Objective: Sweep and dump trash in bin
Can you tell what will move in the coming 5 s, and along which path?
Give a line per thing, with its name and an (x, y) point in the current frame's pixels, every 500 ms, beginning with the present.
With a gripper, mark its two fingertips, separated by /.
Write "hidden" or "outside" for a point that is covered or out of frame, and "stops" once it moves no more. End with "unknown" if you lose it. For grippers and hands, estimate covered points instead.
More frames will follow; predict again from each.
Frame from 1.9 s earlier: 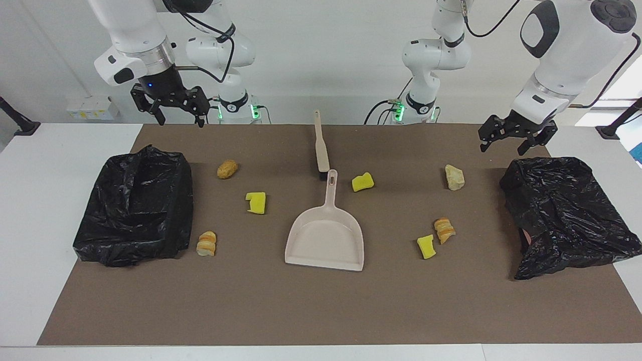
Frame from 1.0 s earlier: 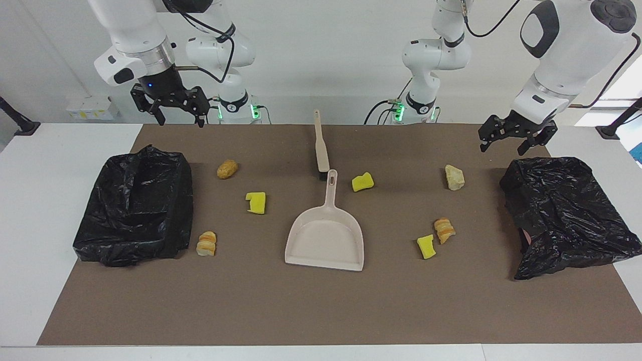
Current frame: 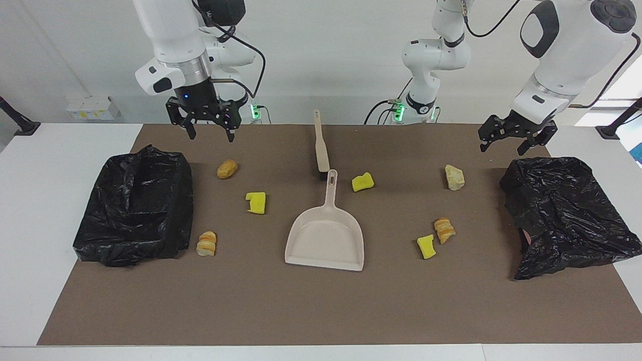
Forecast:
beige dustpan: (325, 233) (325, 233) (325, 233) (325, 233) (325, 233) (327, 233) (321, 230) (305, 228) (302, 224) (306, 221) (309, 220)
robot's left gripper: (484, 149)/(519, 152) (484, 150)/(519, 153) (478, 157)/(510, 159) (466, 162)/(496, 165) (457, 156)/(486, 160) (448, 153)/(476, 158) (438, 151)/(466, 158) (411, 146)/(438, 153) (361, 142)/(386, 150) (318, 132)/(342, 137) (307, 130)/(330, 134)
robot's right gripper: (195, 137)/(230, 140) (247, 158)/(280, 161) (293, 182)/(323, 186) (309, 190)/(337, 193) (315, 193)/(341, 196) (325, 196)/(334, 197) (298, 191)/(308, 188) (266, 211)/(271, 203) (257, 221)/(258, 212) (271, 221)/(270, 212) (270, 221)/(270, 212)

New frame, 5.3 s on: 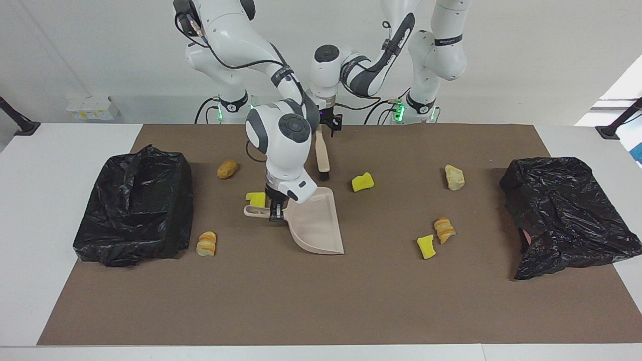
beige hand brush: (321, 149) (321, 149) (353, 159) (404, 174) (454, 172) (466, 162) (452, 164) (415, 178) (378, 192) (350, 195) (372, 202)
yellow sponge piece: (362, 182) (362, 182) (371, 182) (375, 183) (375, 183) (375, 183) (375, 183) (374, 183) (365, 182) (357, 181) (357, 182)
pale bread chunk: (454, 178) (454, 178) (454, 178) (454, 178) (454, 178) (454, 178) (444, 180) (405, 193) (363, 203) (336, 213) (339, 215)
robot's left gripper: (309, 133)/(330, 136) (316, 134)/(325, 135) (336, 135)/(343, 135) (392, 160)/(399, 158) (443, 160)/(450, 157) (454, 140)/(460, 136) (439, 151)/(444, 147) (403, 164)/(409, 162) (366, 174)/(373, 173) (335, 176)/(342, 176) (351, 178)/(358, 177)

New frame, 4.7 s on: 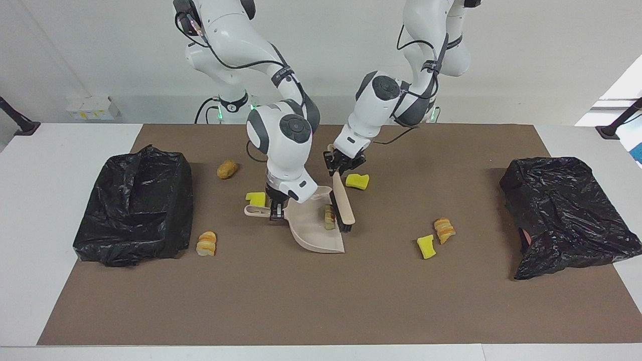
beige hand brush: (341, 197) (391, 205) (452, 217) (456, 220) (412, 216) (366, 204) (341, 199) (353, 182) (363, 158) (360, 158) (356, 177)
yellow sponge piece: (357, 182) (357, 182) (357, 182) (357, 182) (357, 182) (357, 182) (357, 182) (357, 182) (357, 182) (355, 183) (349, 194)
pale bread chunk: (330, 217) (345, 215) (342, 214) (341, 214) (341, 215) (328, 209) (309, 206) stops
croissant piece: (444, 230) (444, 230) (444, 230) (429, 227) (398, 220) (353, 209) (326, 204) stops
yellow sponge piece: (426, 246) (426, 246) (426, 246) (416, 244) (392, 240) (344, 227) (318, 225) (313, 226) (316, 226) stops
robot's left gripper: (331, 175)/(338, 175) (377, 184)/(384, 183) (449, 199)/(457, 199) (455, 199)/(462, 199) (412, 195)/(419, 196) (367, 182)/(374, 184) (328, 178)/(335, 180) (345, 162)/(351, 162) (347, 141)/(352, 137) (343, 145)/(348, 141) (341, 166)/(346, 163)

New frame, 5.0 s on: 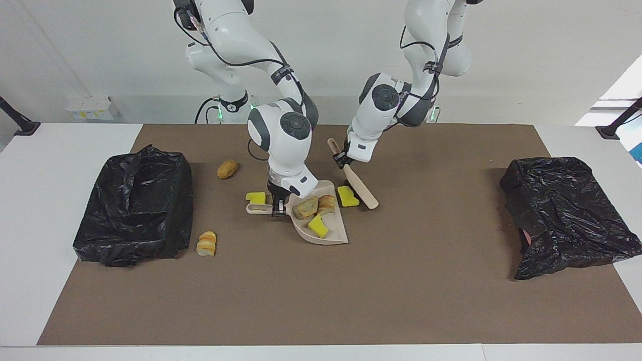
beige dustpan: (310, 213) (310, 213) (310, 213) (311, 213) (305, 215) (266, 216) (189, 207) (121, 190) (104, 189) (111, 183) (98, 167)
beige hand brush: (356, 179) (332, 191) (330, 193) (351, 195) (365, 192) (345, 163) (346, 156) stops
yellow sponge piece: (348, 196) (326, 198) (327, 200) (334, 206) (330, 211) (294, 212) (217, 204) (147, 189) (134, 191) (155, 200) (159, 204)
pale bread chunk: (306, 208) (303, 211) (302, 208) (306, 210) (301, 213) (263, 214) (186, 205) (115, 188) (102, 185) (134, 184) (145, 177)
croissant piece: (326, 205) (318, 204) (319, 201) (324, 206) (319, 210) (282, 210) (206, 201) (135, 186) (127, 185) (155, 189) (160, 193)
yellow sponge piece: (318, 227) (321, 229) (321, 229) (324, 230) (317, 233) (276, 236) (191, 227) (115, 209) (104, 208) (131, 206) (134, 223)
robot's left gripper: (340, 168)/(345, 165) (319, 174)/(325, 173) (317, 178)/(323, 177) (339, 178)/(345, 176) (352, 174)/(358, 173) (336, 148)/(342, 147) (336, 140)/(343, 140) (337, 150)/(357, 146) (359, 172)/(383, 168) (410, 187)/(437, 186) (470, 182)/(501, 182)
robot's right gripper: (275, 216)/(274, 208) (275, 216)/(274, 208) (275, 216)/(274, 208) (275, 215)/(275, 207) (268, 217)/(268, 208) (225, 214)/(228, 206) (146, 203)/(151, 194) (68, 179)/(75, 171) (50, 172)/(56, 164) (65, 163)/(70, 155) (52, 145)/(57, 137)

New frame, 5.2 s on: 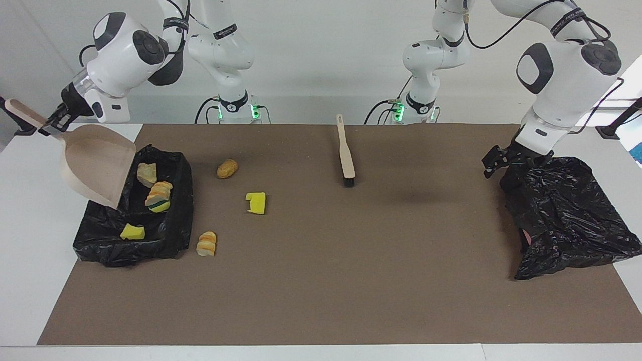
beige dustpan: (91, 160) (132, 169) (212, 195) (289, 218) (337, 231) (357, 237) (362, 240) stops
robot's left gripper: (487, 176)/(518, 175) (500, 149)/(531, 147) (502, 145)/(533, 142) stops
robot's right gripper: (44, 133)/(49, 125) (81, 139)/(86, 132) (171, 159)/(180, 153) (267, 180)/(278, 178) (334, 190)/(343, 190) (343, 202)/(353, 202) (353, 203)/(362, 202) (343, 203)/(367, 205) (332, 171)/(362, 173) (337, 140)/(363, 140) (331, 132)/(354, 133)

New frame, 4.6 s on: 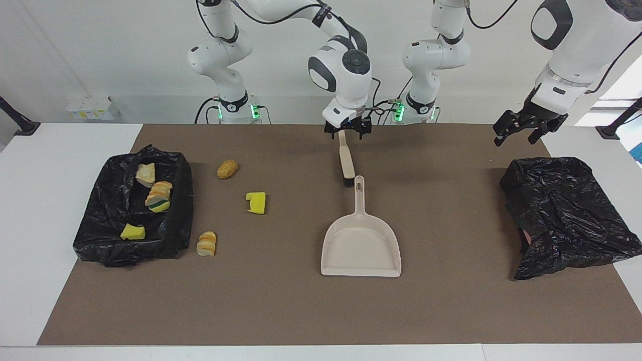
beige hand brush: (345, 154) (345, 154) (344, 154) (324, 156) (284, 156) (241, 149) (228, 141) (232, 149) (246, 166) (251, 178) (242, 161)
brown oval bread roll: (228, 168) (228, 168) (228, 168) (228, 168) (228, 168) (228, 168) (228, 168) (229, 170) (236, 175) (241, 178) (242, 179)
robot's left gripper: (499, 144)/(531, 141) (499, 144)/(531, 141) (499, 144)/(531, 141) (499, 144)/(531, 141) (499, 144)/(531, 141) (498, 144)/(529, 142) (458, 148)/(491, 149) (412, 171)/(443, 172) (368, 198)/(396, 199) (349, 199)/(377, 201) (352, 197)/(379, 199)
robot's right gripper: (334, 137)/(359, 138) (331, 132)/(354, 133) (337, 132)/(348, 133) (330, 127)/(336, 128) (286, 131)/(293, 133) (259, 123)/(264, 127) (246, 116)/(251, 121) (248, 126)/(253, 130) (261, 139)/(267, 142) (268, 149)/(275, 152) (258, 133)/(264, 137)

